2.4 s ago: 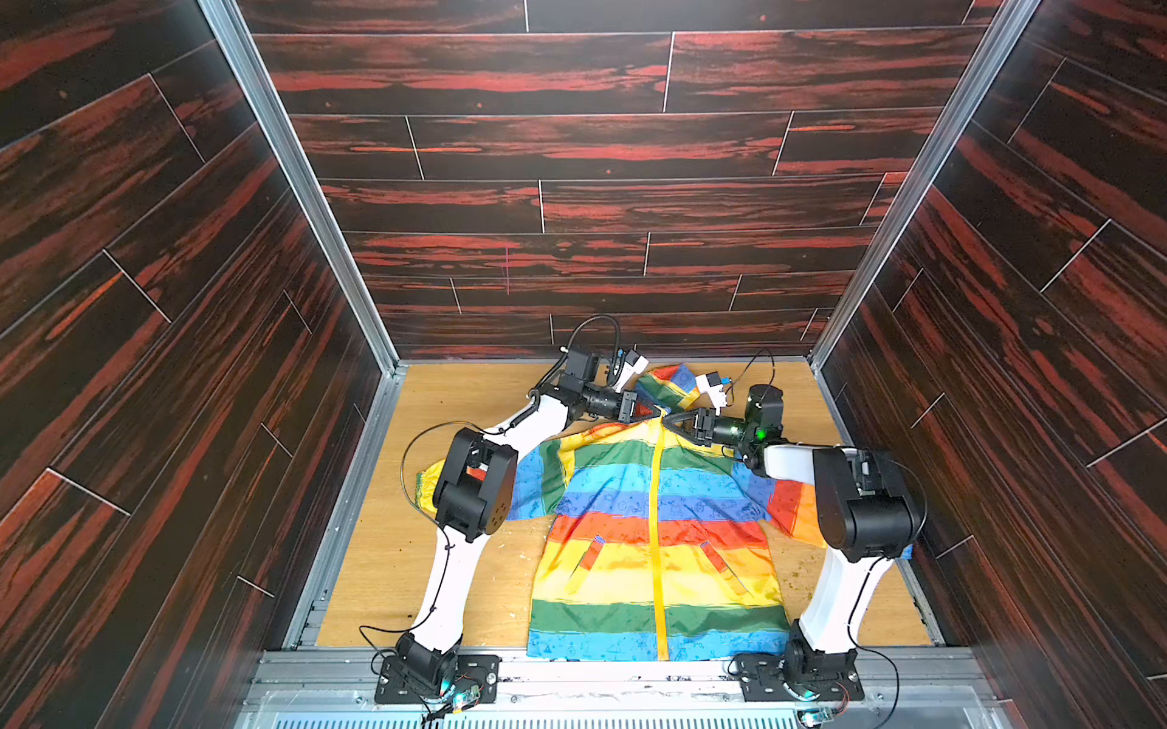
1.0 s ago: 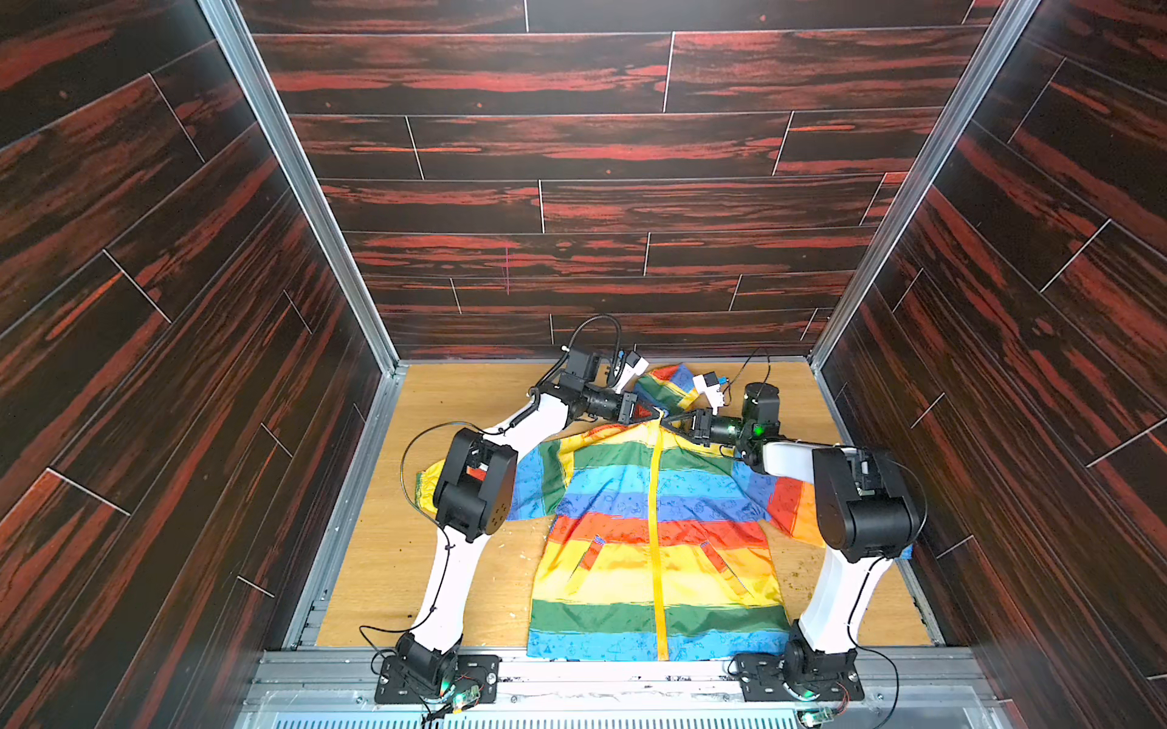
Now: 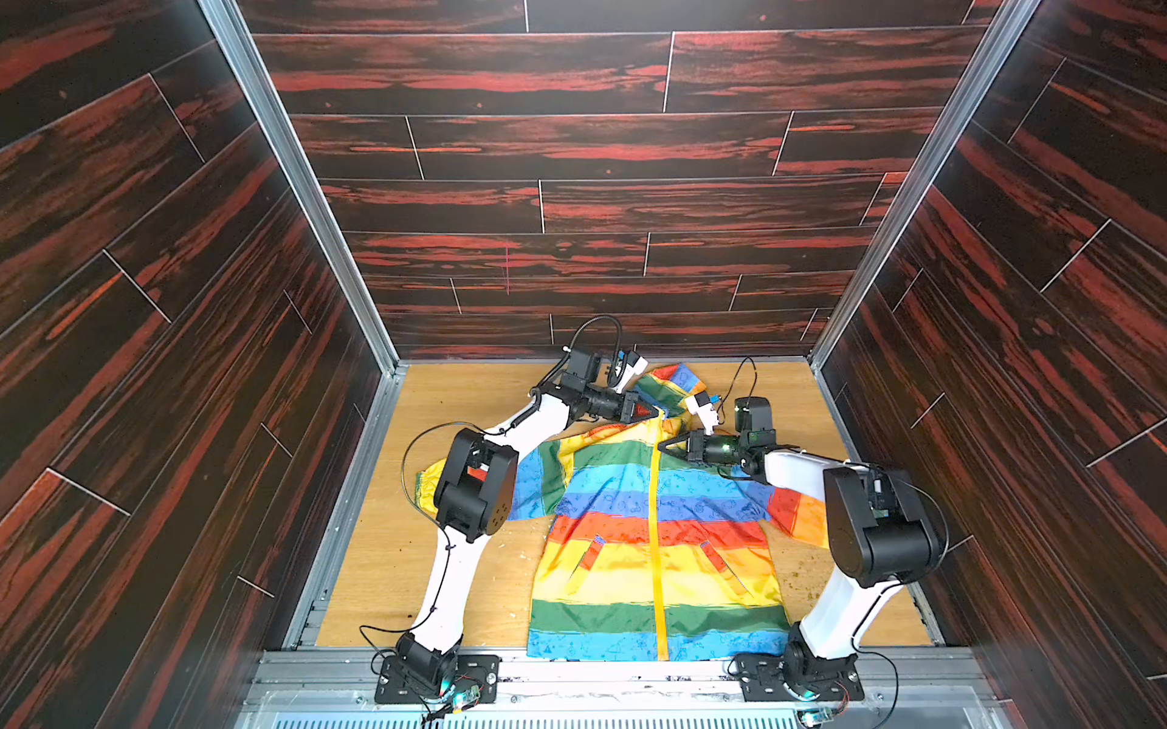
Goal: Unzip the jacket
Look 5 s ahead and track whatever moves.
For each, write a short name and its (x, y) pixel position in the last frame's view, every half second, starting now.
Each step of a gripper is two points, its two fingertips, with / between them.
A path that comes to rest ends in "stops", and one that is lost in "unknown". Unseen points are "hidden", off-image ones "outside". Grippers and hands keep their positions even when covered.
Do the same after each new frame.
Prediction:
robot's right gripper: (659, 445)/(659, 445) (675, 428)/(680, 429) (721, 372)/(746, 376) (693, 415)/(696, 415) (681, 410)/(680, 410) (676, 415)/(674, 416) (678, 411)/(674, 412) (677, 416)/(672, 417) stops

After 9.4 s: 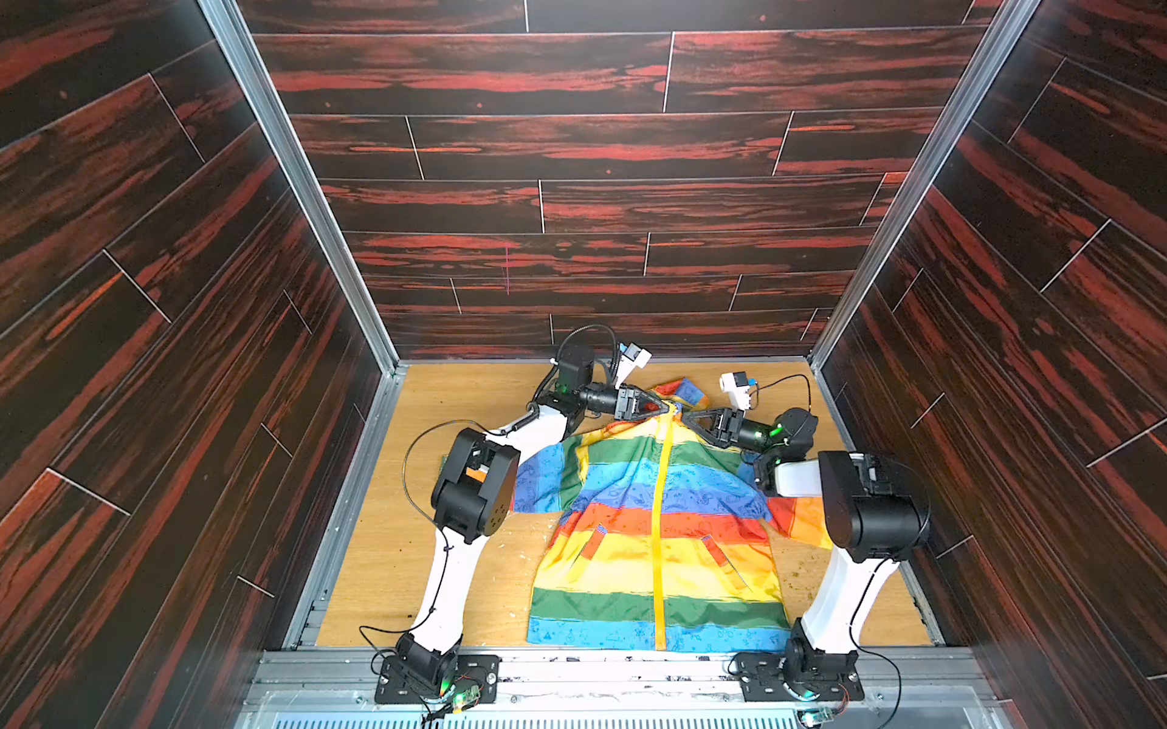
robot's left gripper: (669, 408)/(669, 408) (669, 409)/(669, 409) (669, 409)/(669, 409) (669, 409)/(669, 409) (669, 410)/(669, 410) (668, 411)/(668, 411) (664, 406)/(664, 406) (662, 410)/(662, 410) (662, 410)/(662, 410) (655, 397)/(655, 397) (654, 390)/(654, 390)
robot's right gripper: (685, 414)/(683, 415) (680, 410)/(676, 412) (676, 412)/(671, 412) (674, 416)/(671, 417) (672, 416)/(670, 417) (668, 419)/(668, 419) (664, 410)/(664, 410) (670, 422)/(670, 422) (670, 438)/(670, 438) (664, 466)/(664, 466) (662, 482)/(662, 482)

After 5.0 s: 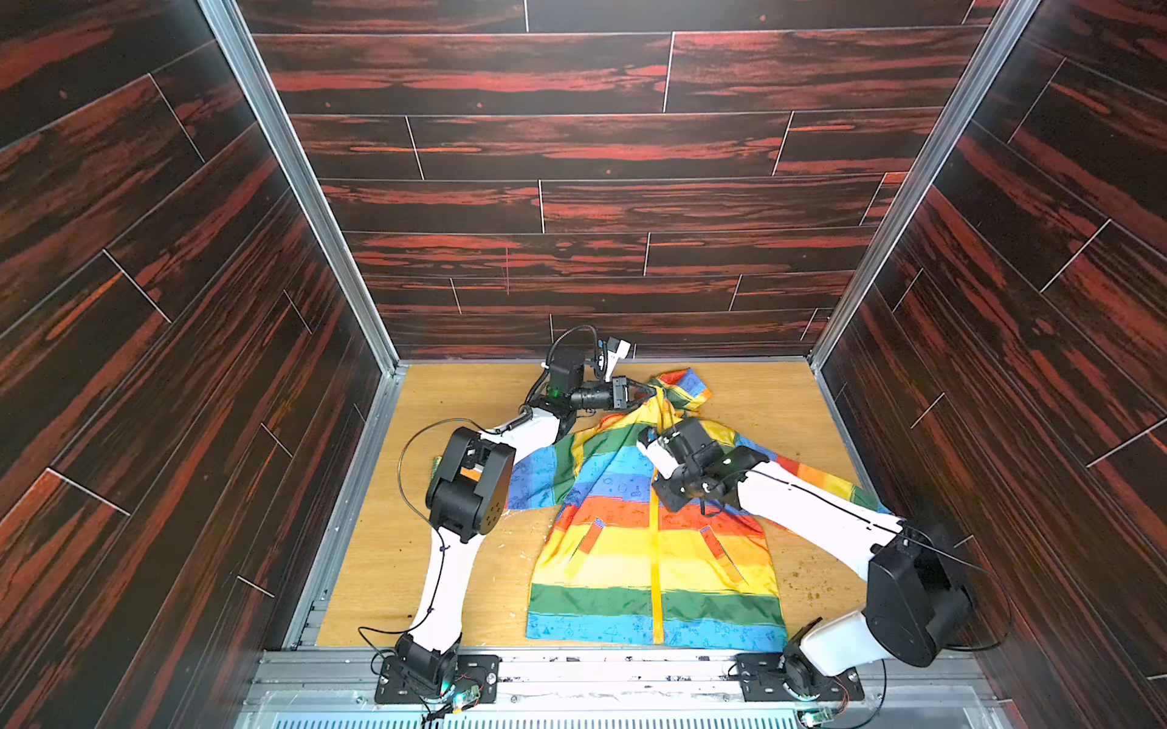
rainbow striped hooded jacket: (656, 516) (653, 512) (649, 508) (644, 504) (640, 502) (636, 497) (632, 490) (629, 486) stops
robot's left gripper: (654, 390)/(654, 390) (654, 390)/(654, 390) (643, 380)/(643, 380) (639, 379)/(640, 379) (638, 383)/(638, 383) (628, 377)/(628, 377) (622, 373)/(622, 373) (617, 375)/(617, 375) (611, 375)/(613, 374) (571, 409)/(605, 404) (599, 517)/(631, 523)
robot's right gripper: (662, 483)/(662, 482) (655, 507)/(656, 506) (649, 523)/(649, 523) (640, 544)/(640, 544) (632, 569)/(633, 569) (626, 593)/(626, 593) (624, 604)/(624, 604) (628, 619)/(628, 619) (624, 604)/(629, 594) (631, 556)/(647, 551) (645, 561)/(661, 562)

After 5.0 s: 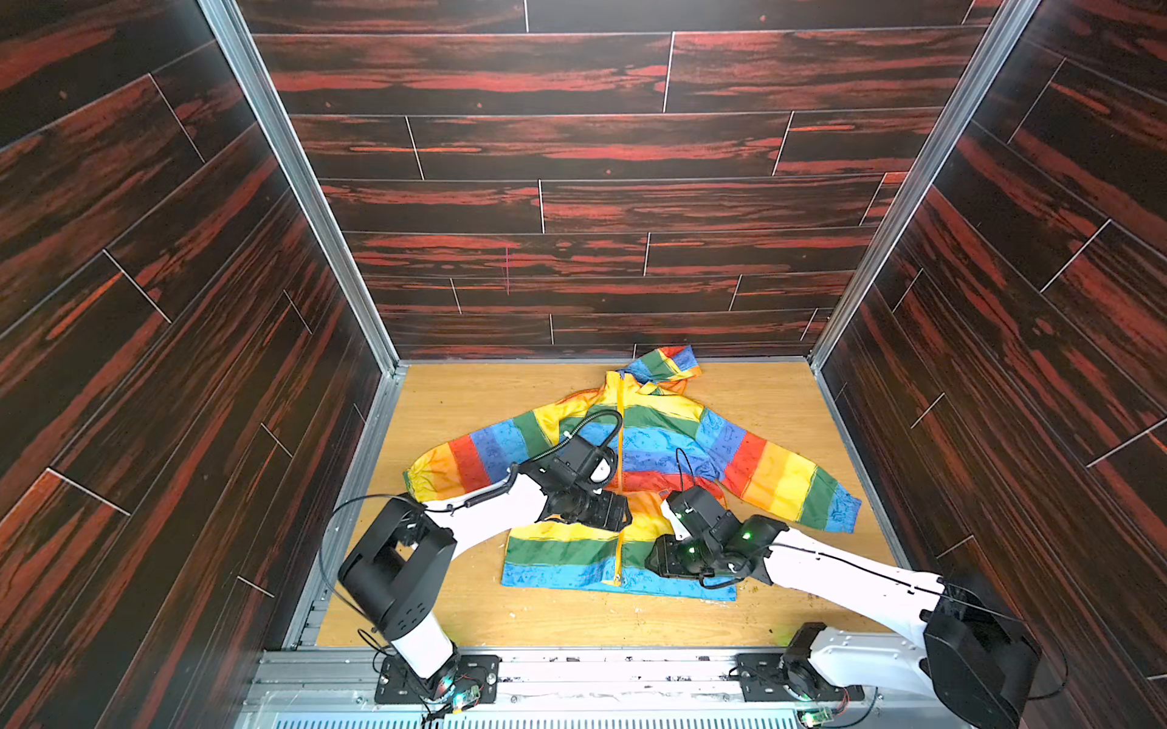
robot's left gripper: (599, 517)/(631, 523) (607, 542)/(631, 549) (615, 549)/(617, 549) (615, 524)/(617, 525) (555, 504)/(590, 509) (515, 563)/(540, 564) (513, 556)/(542, 558) (509, 562)/(528, 564) (510, 566)/(510, 566) (508, 583)/(508, 583) (507, 581)/(507, 581)
robot's right gripper: (645, 561)/(661, 562) (645, 560)/(652, 561) (654, 578)/(655, 578) (654, 580)/(654, 580) (680, 534)/(699, 542) (718, 565)/(739, 576) (717, 571)/(737, 579) (716, 574)/(727, 578) (733, 575)/(733, 575) (728, 570)/(746, 580) (737, 588)/(737, 589)

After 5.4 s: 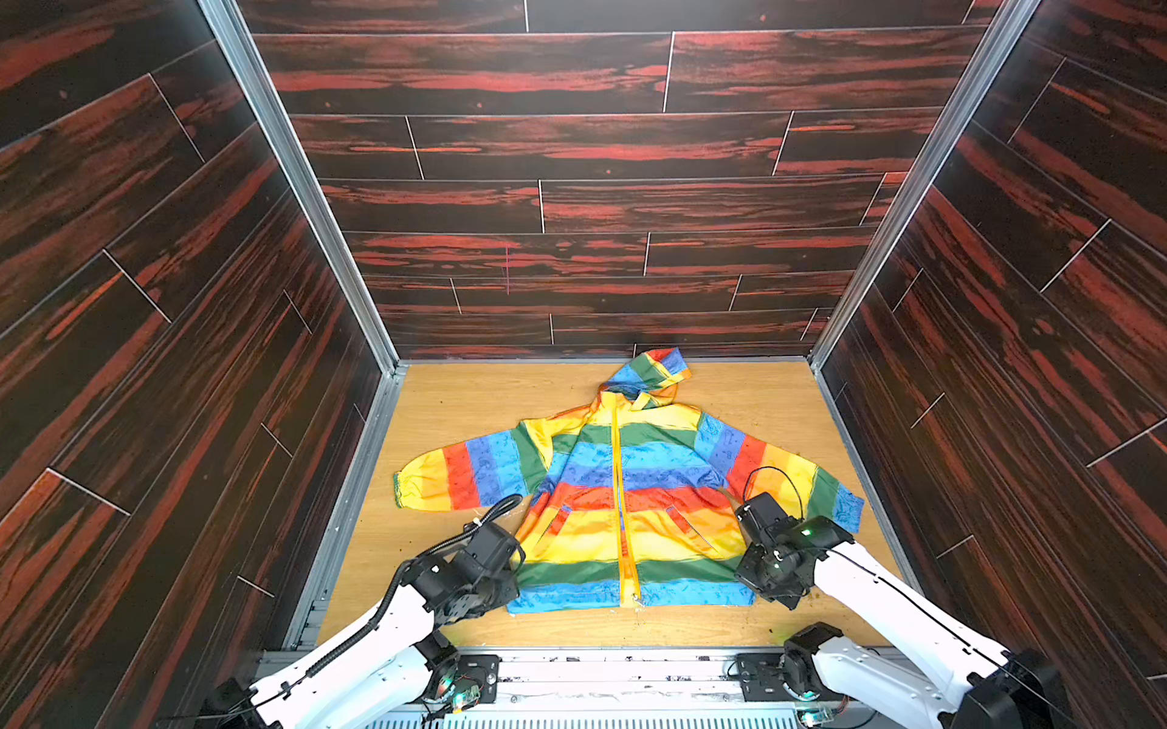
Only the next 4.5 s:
robot's left gripper: (503, 590)/(503, 590) (463, 608)/(509, 586) (466, 475)/(507, 458) (511, 422)/(540, 412) (526, 441)/(545, 436) (531, 440)/(534, 439) (520, 436)/(520, 436) (517, 436)/(519, 435) (480, 437)/(511, 427) (460, 455)/(492, 440)
robot's right gripper: (757, 582)/(757, 583) (757, 570)/(784, 588) (754, 447)/(775, 461) (729, 408)/(753, 419) (719, 427)/(742, 435) (729, 437)/(733, 438) (744, 437)/(744, 437) (761, 441)/(762, 441) (784, 456)/(801, 468) (829, 485)/(841, 497)

